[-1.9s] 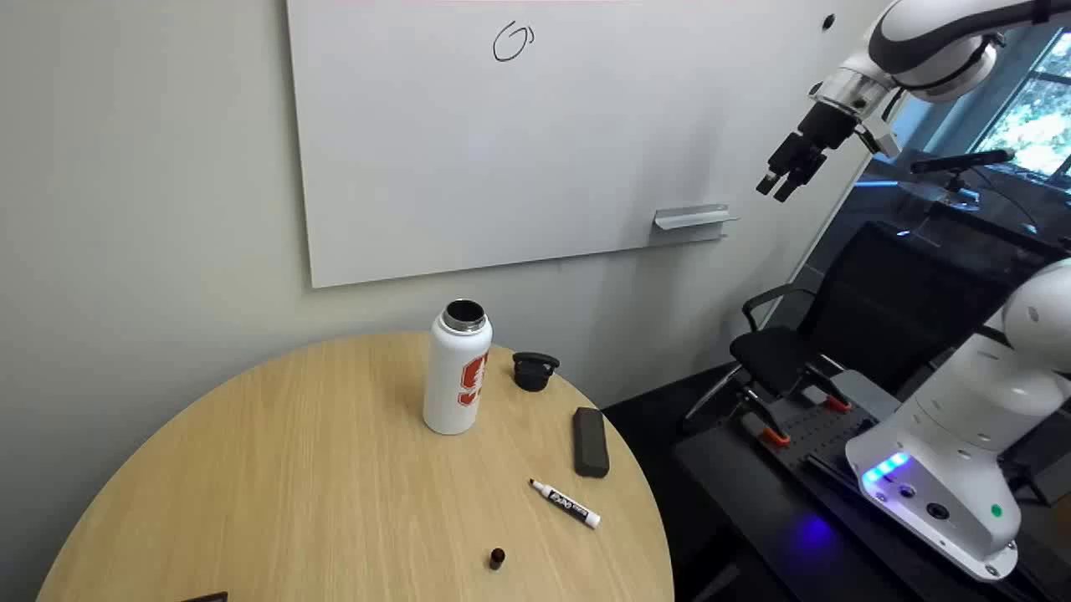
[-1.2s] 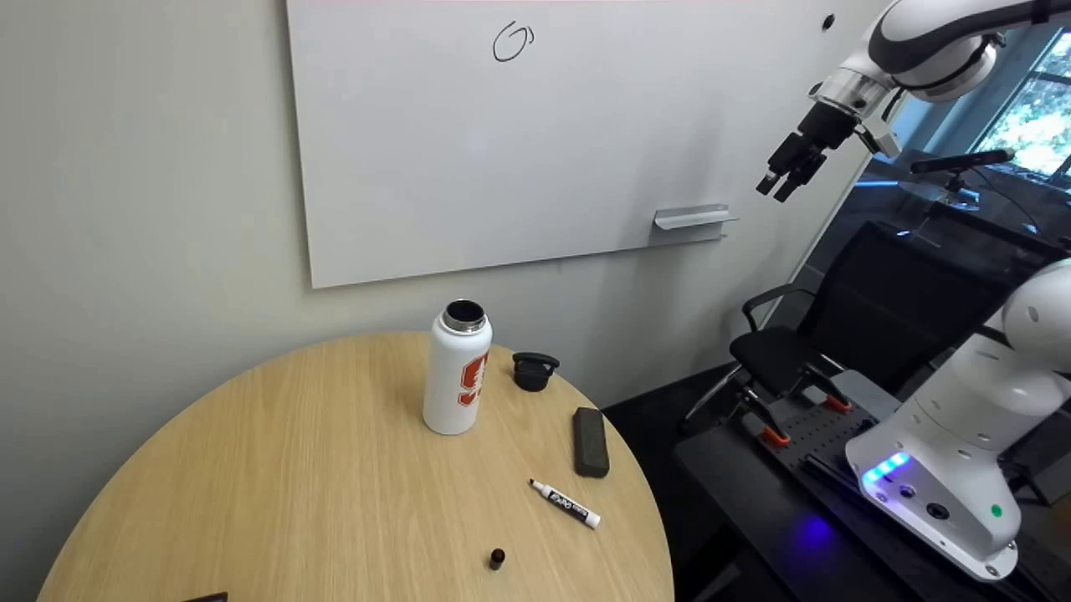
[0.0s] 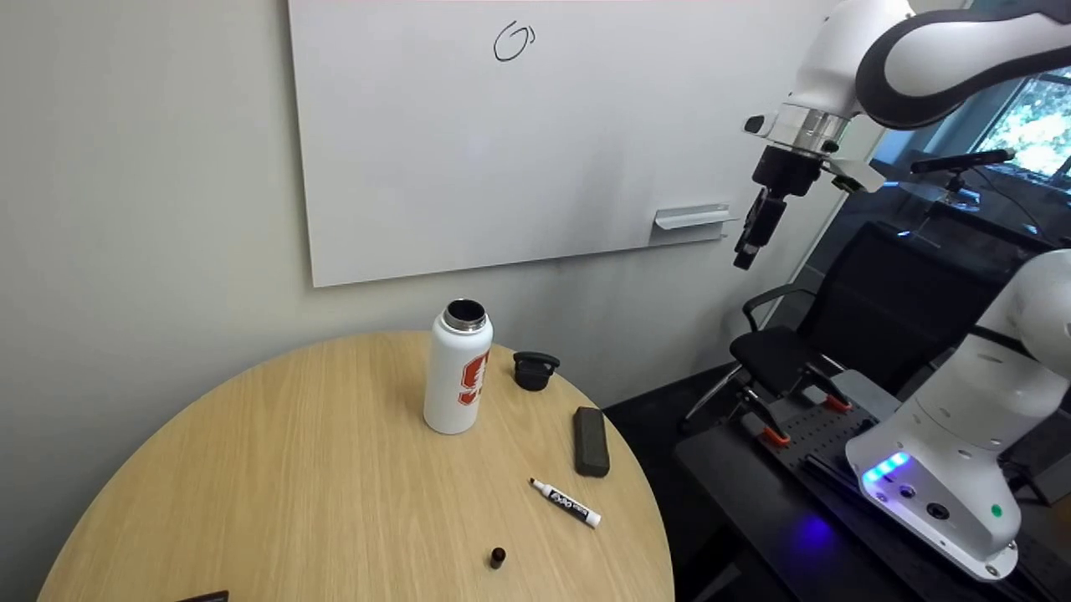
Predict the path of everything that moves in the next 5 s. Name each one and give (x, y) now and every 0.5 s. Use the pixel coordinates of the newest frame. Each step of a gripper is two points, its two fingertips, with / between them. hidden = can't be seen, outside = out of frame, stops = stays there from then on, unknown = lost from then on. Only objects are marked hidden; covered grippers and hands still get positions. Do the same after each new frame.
gripper: (738, 253)/(739, 267) (738, 255)/(739, 269) (711, 271)/(710, 292) (677, 333)/(669, 364) (674, 333)/(666, 363) (673, 357)/(662, 397) (654, 406)/(644, 453) (611, 445)/(602, 492) (606, 452)/(597, 499) (594, 457)/(587, 507) (605, 482)/(597, 532)

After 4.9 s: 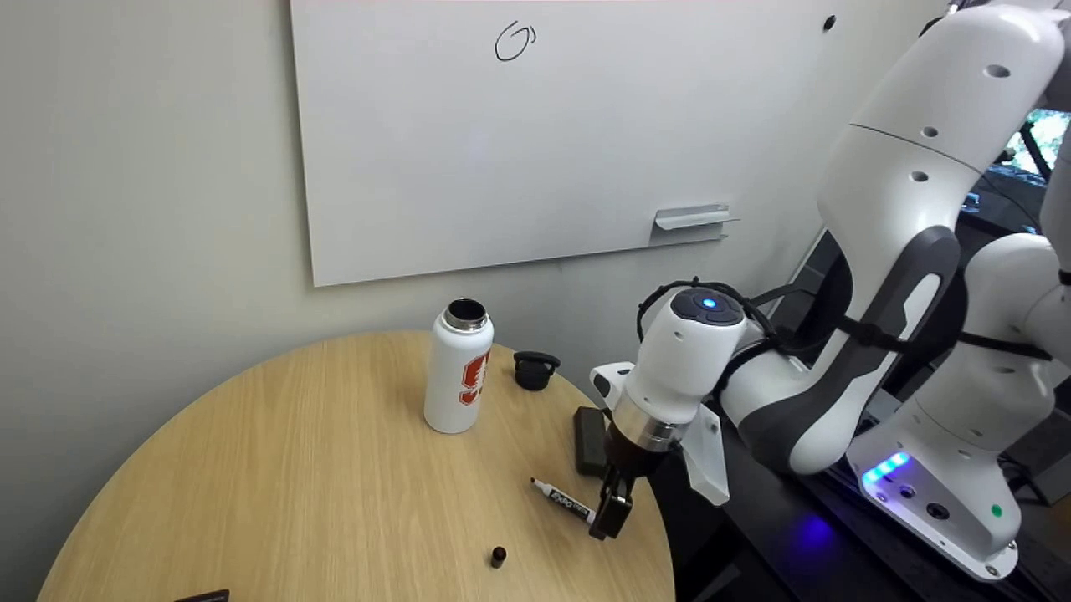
Expo dry-erase marker: (566, 503) (566, 503) (566, 503) (566, 503) (566, 493) (566, 484) (576, 456) (606, 415) (623, 364) (643, 252) (653, 184)
gripper: (604, 480)/(596, 531) (603, 491)/(596, 540) (595, 490)/(587, 538) (589, 495)/(579, 540) (582, 510)/(578, 529) (579, 512)/(576, 522) (599, 456)/(596, 466) (645, 396)/(640, 407) (638, 377)/(633, 386) (667, 244)/(659, 250) (674, 206)/(665, 212)

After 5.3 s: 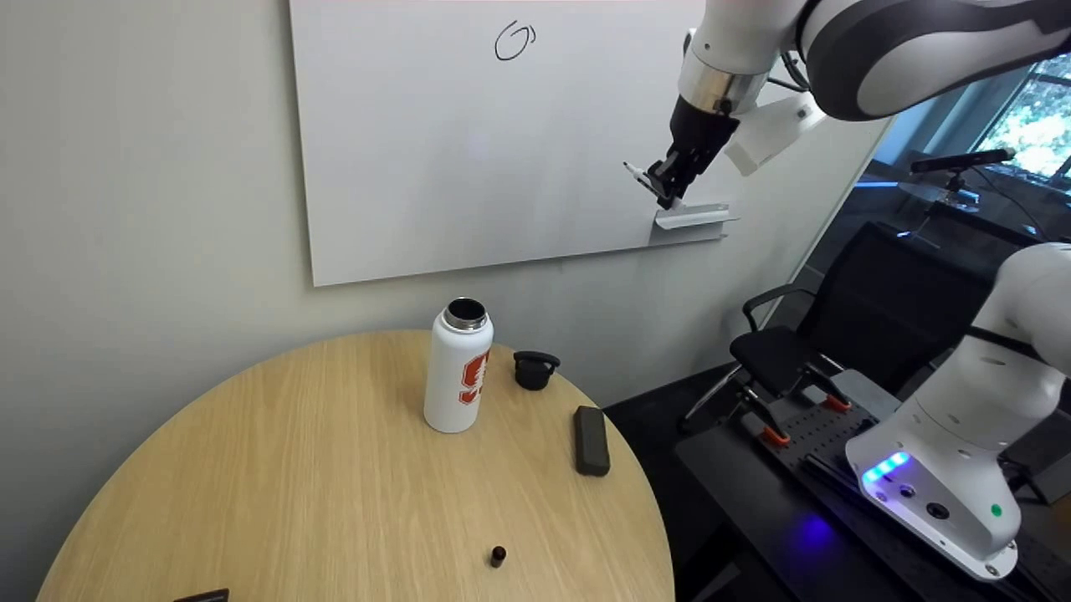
Expo dry-erase marker: (651, 184) (649, 135) (647, 133) (650, 128) (653, 120) (643, 115) (639, 112) (636, 112) (643, 104) (648, 102) (645, 112)
gripper: (671, 199)/(662, 205) (667, 143)/(660, 149) (663, 142)/(657, 148) (667, 140)/(660, 144) (665, 132)/(658, 135) (655, 125)/(648, 128) (650, 122)/(643, 124) (648, 123)/(640, 126) (654, 115)/(647, 117) (662, 107)/(654, 109) (656, 123)/(648, 124)

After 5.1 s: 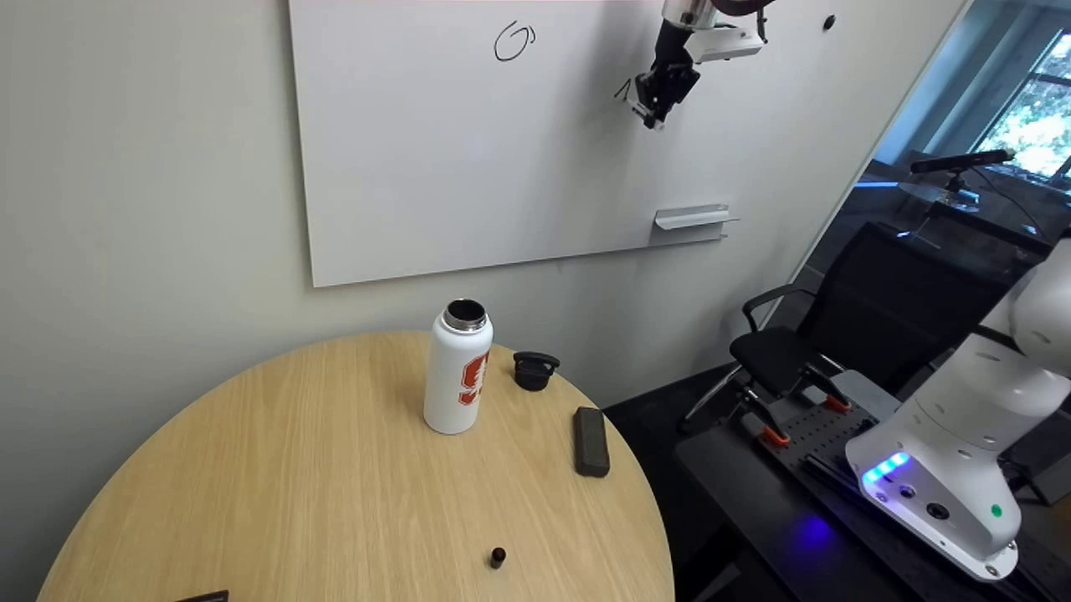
Expo dry-erase marker: (644, 114) (655, 103) (668, 92) (658, 110) (662, 110) (675, 100) (675, 105) (676, 110) (687, 102) (687, 106) (686, 118)
gripper: (655, 124)/(648, 125) (665, 115)/(657, 116) (677, 103)/(670, 104) (669, 122)/(661, 123) (672, 120)/(665, 121) (687, 108)/(679, 109) (683, 118)/(675, 119) (682, 123)/(675, 123) (699, 109)/(691, 110) (696, 118)/(688, 118) (692, 123)/(684, 124)

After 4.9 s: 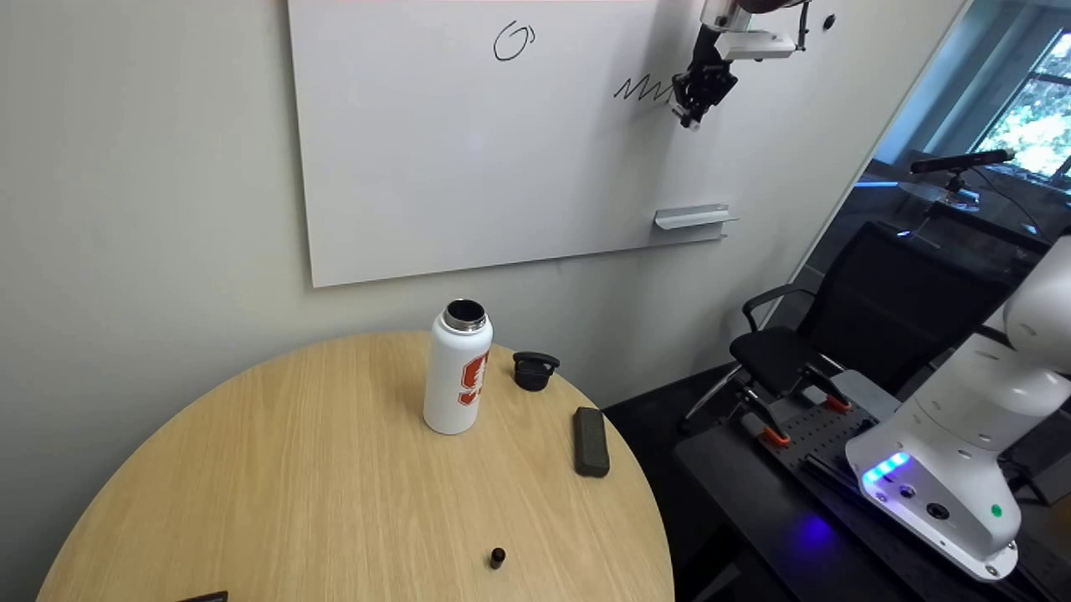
Expo dry-erase marker: (683, 114) (694, 129) (705, 145) (712, 158) (663, 229) (619, 306) (612, 340) (589, 389) (554, 448) (518, 508) (509, 525)
gripper: (692, 124)/(684, 125) (701, 120)/(694, 121) (726, 161)/(722, 163) (729, 168)/(725, 171) (680, 238)/(679, 243) (635, 314)/(637, 323) (632, 324)/(635, 333) (609, 413)/(614, 424) (566, 466)/(570, 478) (539, 506)/(543, 517) (534, 517)/(537, 528)

